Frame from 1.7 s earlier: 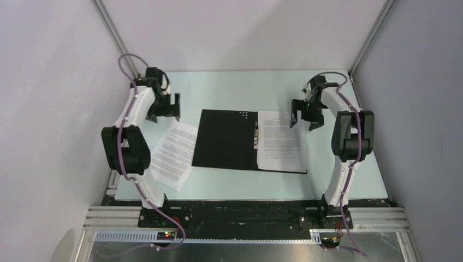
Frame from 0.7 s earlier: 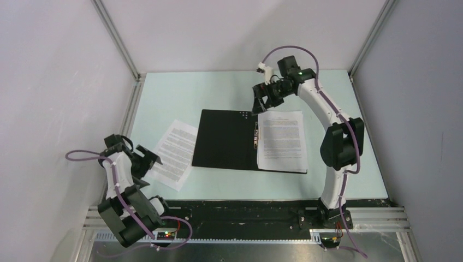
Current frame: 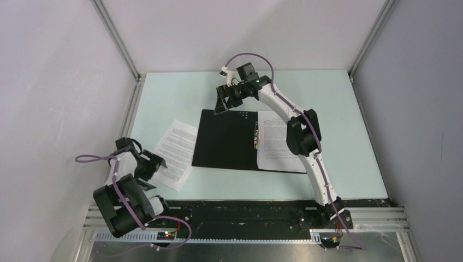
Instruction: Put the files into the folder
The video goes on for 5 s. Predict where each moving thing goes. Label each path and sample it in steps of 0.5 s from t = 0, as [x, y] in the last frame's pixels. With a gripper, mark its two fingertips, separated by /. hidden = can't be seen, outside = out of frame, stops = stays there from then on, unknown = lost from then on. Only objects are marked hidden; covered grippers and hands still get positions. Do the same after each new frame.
printed paper sheet: [172, 155] [179, 137] [184, 126] [187, 125] [188, 124] [185, 125] [184, 124] [180, 102] [189, 101] [210, 103] [218, 103]
robot's left gripper: [155, 186]/[165, 168] [157, 159]/[164, 142] [168, 141]/[175, 127] [174, 122]/[179, 111] [174, 115]/[179, 104] [172, 133]/[177, 127] [172, 134]/[172, 134] [169, 105]/[169, 105] [195, 102]/[195, 102] [196, 105]/[196, 105] [195, 99]/[195, 99]
robot's right gripper: [215, 113]/[225, 109] [196, 118]/[206, 116] [187, 130]/[197, 128] [187, 129]/[196, 129] [187, 129]/[196, 129] [187, 129]/[196, 129] [187, 129]/[196, 129] [205, 99]/[211, 92] [221, 95]/[223, 72] [228, 108]/[229, 85] [226, 103]/[226, 84]

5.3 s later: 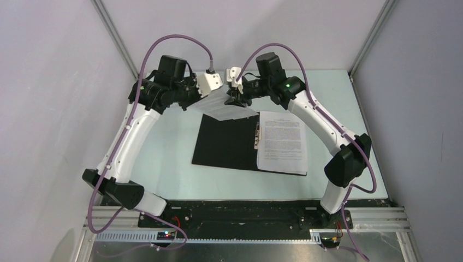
printed paper sheet: [223, 103] [241, 105] [275, 112] [295, 134] [289, 140] [287, 140] [283, 140] stops
robot's left gripper: [196, 97]/[196, 97] [191, 78]/[207, 96] [173, 106]/[193, 104] [181, 138]/[198, 131] [183, 146]/[200, 140] [185, 147]/[202, 141] [185, 148]/[203, 142] [186, 148]/[203, 142] [186, 148]/[204, 142] [186, 148]/[204, 143] [189, 152]/[205, 145]
robot's right gripper: [225, 103]/[224, 98] [243, 99]/[243, 99] [290, 101]/[290, 101] [304, 123]/[304, 123] [304, 130]/[304, 130] [300, 130]/[300, 130] [296, 130]/[296, 130] [296, 131]/[296, 131] [295, 132]/[296, 132] [292, 129]/[305, 140] [299, 111]/[313, 119]

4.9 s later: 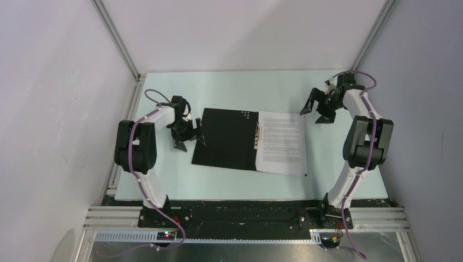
robot's left gripper: [188, 151]/[205, 144] [201, 158]/[218, 152] [197, 156]/[214, 149] [183, 115]/[202, 115] [183, 116]/[202, 117] [183, 121]/[202, 121] [181, 122]/[200, 122] [181, 123]/[200, 124] [184, 123]/[203, 123] [215, 120]/[233, 119] [252, 124]/[261, 122]
robot's right gripper: [300, 114]/[315, 122] [273, 115]/[282, 118] [261, 107]/[268, 109] [258, 111]/[264, 114] [258, 113]/[264, 115] [258, 117]/[263, 119] [257, 119]/[261, 122] [257, 118]/[259, 122] [258, 119]/[260, 123] [262, 121]/[266, 125] [273, 128]/[278, 131]

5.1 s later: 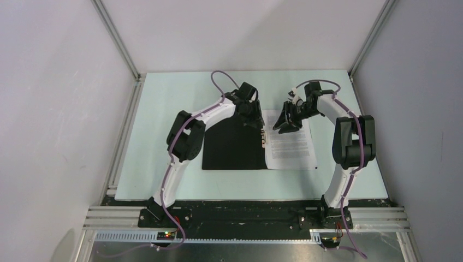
robot's right gripper: [273, 129]/[278, 132] [267, 132]/[271, 134] [264, 131]/[267, 134] [263, 132]/[266, 134] [263, 133]/[265, 135] [262, 133]/[263, 135] [262, 137]/[263, 138] [263, 140]/[264, 141] [263, 143]/[263, 143] stops

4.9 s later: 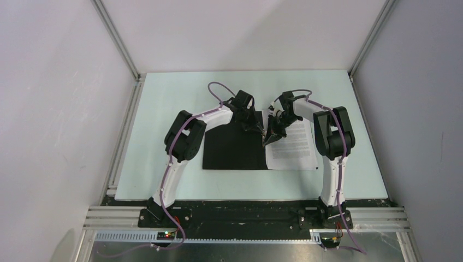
printed paper sheet: [289, 139] [289, 139] [289, 139] [288, 139] [288, 138] [288, 138] [288, 137] [284, 141] [280, 143] stops
robot's left gripper: [261, 130]/[261, 130] [261, 130]/[261, 130] [261, 130]/[261, 130] [261, 130]/[261, 130] [260, 130]/[260, 130] [259, 131]/[259, 130] [259, 131]/[259, 131] [258, 131]/[258, 131] [255, 130]/[257, 128] [217, 101]/[229, 99] [177, 150]/[190, 142]
robot's right gripper: [264, 145]/[264, 145] [265, 145]/[265, 145] [265, 145]/[265, 145] [265, 145]/[265, 145] [265, 146]/[265, 146] [266, 145]/[266, 145] [266, 146]/[266, 146] [260, 146]/[260, 146] [257, 139]/[260, 140] [269, 128]/[275, 129] [261, 134]/[269, 135]

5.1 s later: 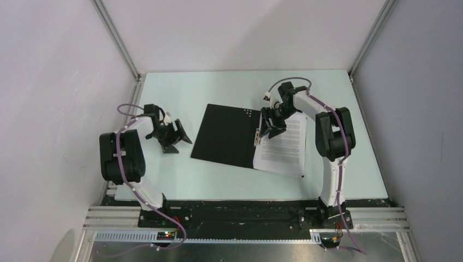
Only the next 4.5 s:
red folder with black interior: [252, 140] [252, 139] [251, 136] [250, 132] [256, 129] [267, 130] [275, 133] [277, 136] stops
robot's left gripper: [179, 152]/[191, 143] [204, 152]/[211, 144] [210, 144]/[214, 142] [212, 132]/[221, 130] [218, 117]/[231, 118] [245, 109]/[255, 112] [273, 119]/[280, 124] [278, 138]/[289, 141] [268, 124]/[281, 126] [189, 64]/[210, 68]
robot's right gripper: [261, 137]/[269, 138] [260, 138]/[269, 141] [260, 136]/[268, 139] [268, 130]/[277, 134] [285, 128]/[295, 132] [298, 128]/[308, 133] [310, 127]/[319, 136] [318, 125]/[326, 135] [320, 119]/[333, 129] [304, 83]/[323, 88]

